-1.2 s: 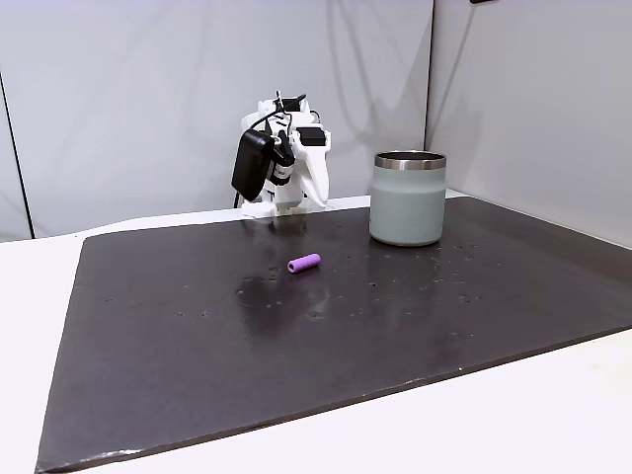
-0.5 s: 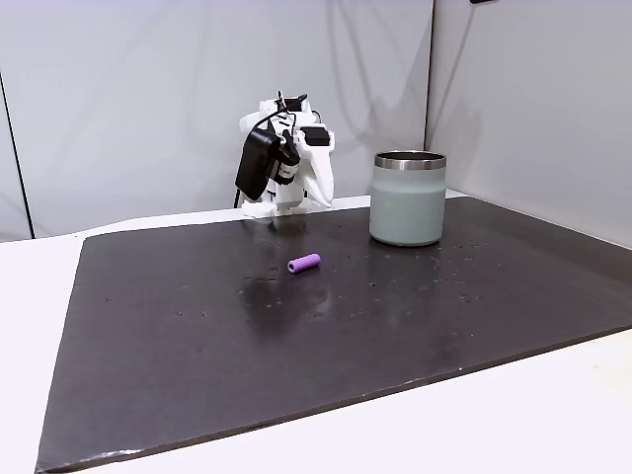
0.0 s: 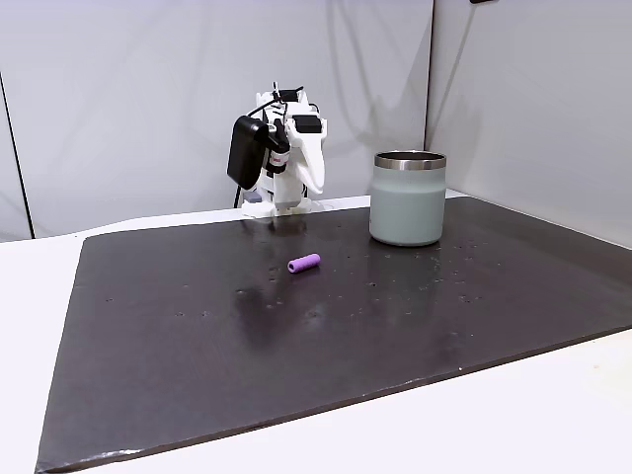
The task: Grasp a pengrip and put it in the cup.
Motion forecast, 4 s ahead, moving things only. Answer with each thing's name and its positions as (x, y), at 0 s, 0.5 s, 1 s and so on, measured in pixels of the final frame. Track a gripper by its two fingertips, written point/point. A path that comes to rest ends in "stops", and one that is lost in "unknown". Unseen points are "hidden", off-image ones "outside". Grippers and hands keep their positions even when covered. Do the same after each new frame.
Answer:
purple pen grip: (304, 263) (304, 263) (304, 263) (304, 263) (304, 263) (298, 261) (321, 231) (364, 183) (407, 134)
white robot gripper: (318, 193)/(321, 191) (312, 210)/(315, 208) (310, 226)/(316, 223) (305, 236)/(315, 235) (296, 248)/(310, 249) (295, 256)/(304, 258) (320, 230)/(327, 233) (362, 182)/(370, 184) (405, 134)/(413, 135)

